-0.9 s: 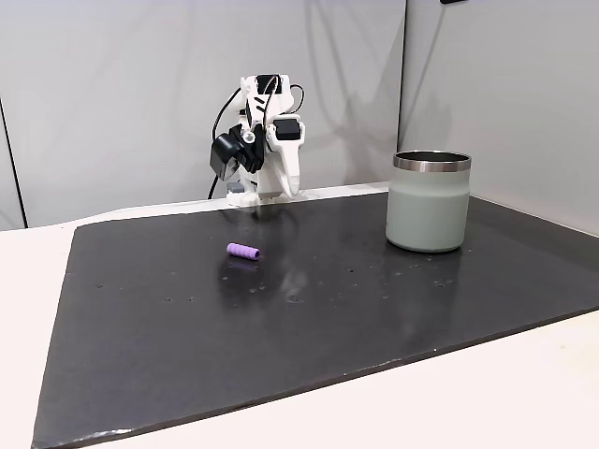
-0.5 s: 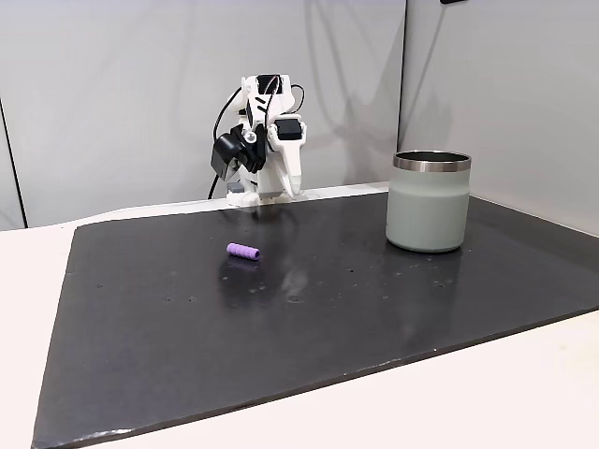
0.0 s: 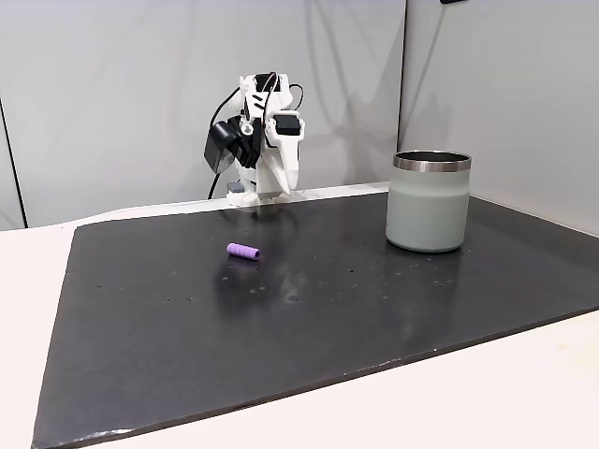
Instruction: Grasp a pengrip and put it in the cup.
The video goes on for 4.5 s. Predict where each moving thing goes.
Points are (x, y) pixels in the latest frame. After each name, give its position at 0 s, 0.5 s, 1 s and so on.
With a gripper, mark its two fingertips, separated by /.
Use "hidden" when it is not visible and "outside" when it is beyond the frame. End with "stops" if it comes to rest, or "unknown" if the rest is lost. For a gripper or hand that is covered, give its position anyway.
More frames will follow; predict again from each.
purple pen grip: (243, 252) (243, 252) (243, 252) (244, 251) (248, 247) (252, 243) (267, 232) (324, 193) (381, 155) (416, 132)
white robot gripper: (293, 189)/(289, 194) (276, 165)/(274, 166) (257, 178)/(263, 178) (235, 206)/(255, 199) (238, 220)/(255, 213) (241, 234)/(254, 227) (256, 237)/(264, 231) (317, 198)/(317, 195) (378, 158)/(371, 159) (415, 135)/(402, 138)

